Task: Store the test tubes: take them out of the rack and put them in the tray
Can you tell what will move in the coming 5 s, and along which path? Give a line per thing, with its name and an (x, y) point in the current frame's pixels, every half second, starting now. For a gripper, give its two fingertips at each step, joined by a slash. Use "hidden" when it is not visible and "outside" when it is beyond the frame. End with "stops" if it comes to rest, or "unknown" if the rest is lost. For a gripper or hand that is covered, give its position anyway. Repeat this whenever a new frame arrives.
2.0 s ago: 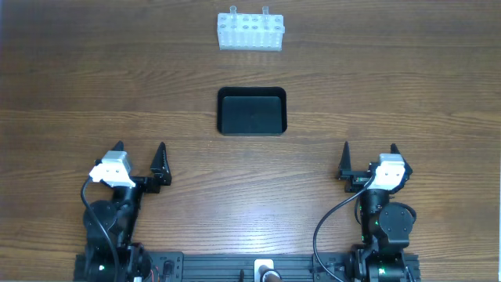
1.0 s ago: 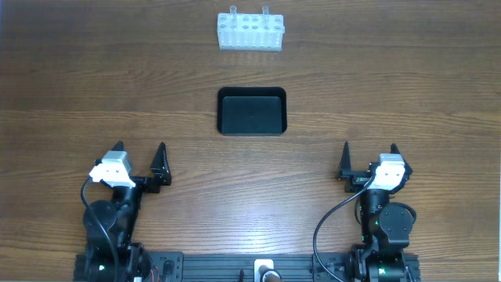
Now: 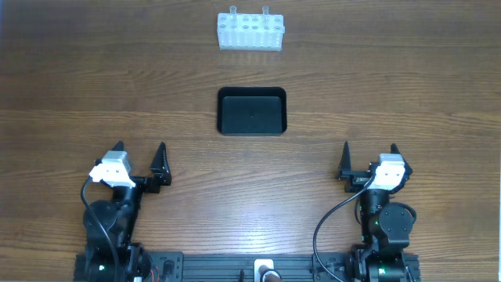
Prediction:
left gripper: (121, 141)/(162, 142) (115, 142)/(157, 141) (103, 112)/(151, 112) (146, 63)/(192, 71) (177, 39)/(223, 47) (198, 26)/(244, 32) (211, 16)/(256, 23) (210, 10)/(253, 16) (213, 9)/(249, 14) (218, 10)/(246, 14) (221, 11)/(242, 14)

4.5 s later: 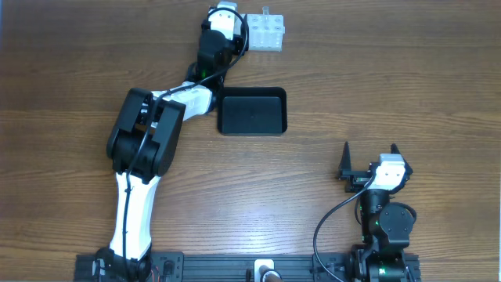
left gripper: (218, 10)/(246, 14) (221, 11)/(242, 14) (224, 13)/(239, 15) (226, 14)/(237, 15) (228, 15)/(237, 16) (230, 15)/(236, 16) (230, 16)/(236, 16) (230, 15)/(236, 16) (229, 14)/(236, 14) (227, 7)/(234, 8) (223, 1)/(229, 2)

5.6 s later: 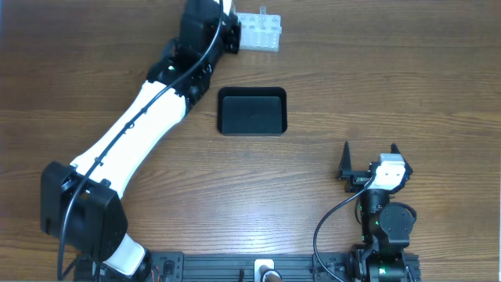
clear test tube: hidden (232, 69) (233, 98) (231, 104) (230, 109) (229, 113) stops
left gripper: (222, 12)/(229, 13) (227, 57)/(234, 58) (229, 89)/(236, 89) (228, 94)/(235, 95) (227, 99)/(233, 100) (226, 103)/(233, 104) (222, 93)/(238, 94) (215, 55)/(246, 56) (208, 12)/(248, 10) (206, 6)/(246, 4) (208, 6)/(245, 5)

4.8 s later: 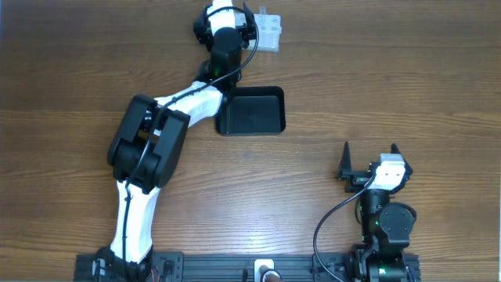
left gripper: (207, 5)/(245, 3) (211, 8)/(244, 9) (214, 7)/(244, 10) (215, 5)/(245, 8) (217, 4)/(244, 6) (223, 4)/(240, 6) (227, 5)/(236, 6) (228, 5)/(235, 6) (228, 3)/(234, 4) (228, 2)/(234, 3) outside

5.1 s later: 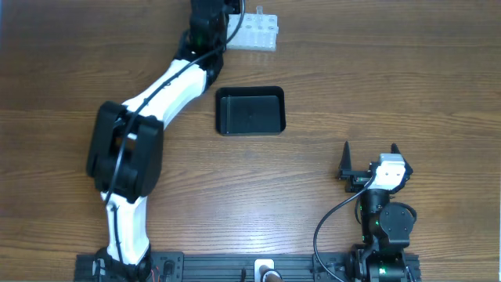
left gripper: outside (225, 5)/(233, 6) (229, 38)/(236, 39) (233, 71)/(239, 72) (236, 98)/(242, 99) (236, 101)/(243, 103) (234, 99)/(248, 102) (213, 97)/(237, 102) (164, 102)/(201, 108) (115, 107)/(164, 114) (127, 132)/(169, 137)

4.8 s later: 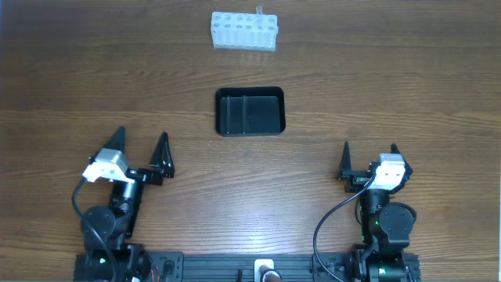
left gripper: (122, 126)/(165, 132) (134, 140)/(175, 146) stops
right gripper: (346, 141)/(394, 143) (346, 141)/(394, 143) (346, 141)/(394, 143) (346, 141)/(394, 143) (347, 140)/(394, 143) (356, 91)/(407, 94) (312, 36)/(358, 25) (288, 28)/(332, 17) (272, 31)/(316, 26) (257, 34)/(300, 35) (253, 25)/(295, 27)

